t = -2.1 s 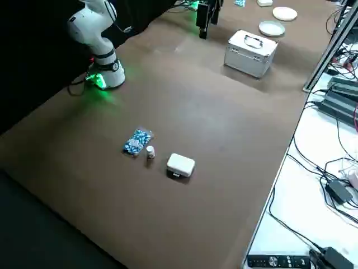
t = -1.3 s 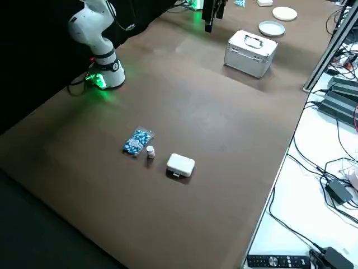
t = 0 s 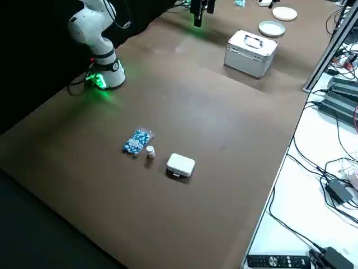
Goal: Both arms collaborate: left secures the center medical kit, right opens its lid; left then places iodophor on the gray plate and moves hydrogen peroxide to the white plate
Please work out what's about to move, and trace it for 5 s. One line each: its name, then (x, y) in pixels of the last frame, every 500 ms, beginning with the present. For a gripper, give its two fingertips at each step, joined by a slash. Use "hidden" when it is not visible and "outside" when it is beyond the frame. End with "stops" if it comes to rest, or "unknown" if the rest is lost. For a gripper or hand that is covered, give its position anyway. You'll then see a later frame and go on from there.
left gripper: (197, 26)/(210, 13) (198, 25)/(210, 13) (199, 23)/(211, 10) (200, 21)/(212, 8) (203, 20)/(213, 8) (205, 19)/(215, 7) (215, 23)/(224, 9) (230, 29)/(238, 15) (239, 33)/(245, 21) (246, 37)/(252, 28) (247, 36)/(253, 31)
right gripper: (259, 2)/(270, 8) (255, 19)/(267, 26) (255, 30)/(268, 36) (254, 34)/(270, 40) (252, 35)/(269, 41) stops

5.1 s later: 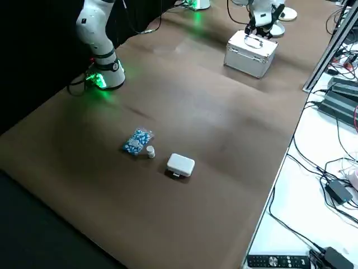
left gripper: (247, 36)/(253, 31) (248, 39)/(253, 34) (248, 41)/(253, 36) (248, 42)/(252, 38) (249, 42)/(252, 39) stops

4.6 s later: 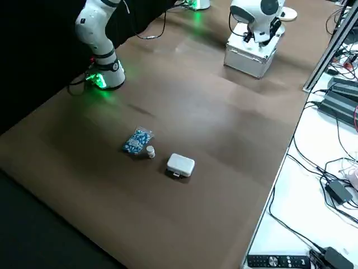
left gripper: (249, 40)/(251, 38) (247, 42)/(249, 40) (246, 43)/(248, 42) (245, 44)/(247, 43) (244, 48)/(245, 46) (242, 51)/(244, 49) (239, 58)/(244, 50) (236, 63)/(243, 50) (235, 61)/(241, 47) (232, 59)/(239, 44) (229, 58)/(237, 42)
right gripper: (249, 36)/(267, 43) (249, 36)/(267, 43) (249, 36)/(267, 43) (249, 36)/(267, 43) (249, 36)/(267, 43) (250, 36)/(267, 43) (253, 36)/(271, 42) (257, 32)/(275, 38) (266, 16)/(284, 22) (259, 13)/(277, 20) (250, 13)/(268, 19)

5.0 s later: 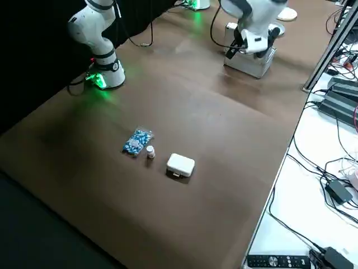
left gripper: (229, 58)/(237, 42) (220, 50)/(231, 34) (214, 43)/(226, 27) (212, 39)/(224, 24) (210, 34)/(221, 20) (207, 31)/(218, 18) (205, 30)/(216, 16) stops
right gripper: (250, 13)/(268, 19) (241, 23)/(260, 29) (237, 30)/(253, 34) (238, 33)/(251, 35) (239, 37)/(248, 36) (239, 40)/(246, 37) (238, 42)/(245, 39) (239, 44)/(245, 40) (240, 45)/(244, 43) (240, 43)/(244, 41) (241, 40)/(245, 38)

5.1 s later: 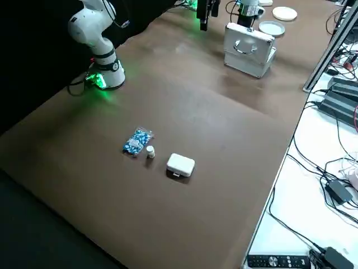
brown iodophor bottle with orange cap: hidden hidden hidden (289, 6) hidden hidden hidden (288, 6) (282, 13) (276, 20) (273, 23)
right gripper: (241, 40)/(245, 38) (257, 28)/(262, 27) (273, 17)/(279, 17) (286, 7)/(293, 8) outside outside outside (285, 4)/(291, 6) (280, 10)/(286, 12) (274, 17)/(280, 18) (271, 17)/(279, 20)

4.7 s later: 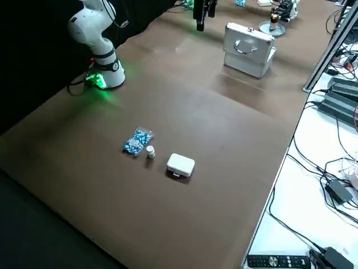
right gripper: (271, 20)/(277, 21) (272, 16)/(281, 18) (273, 12)/(284, 15) (271, 9)/(284, 13) (265, 8)/(275, 13) (262, 15)/(270, 17) (259, 23)/(264, 21) (256, 29)/(259, 25) (254, 31)/(258, 26) (254, 33)/(257, 29) (254, 38)/(258, 33)

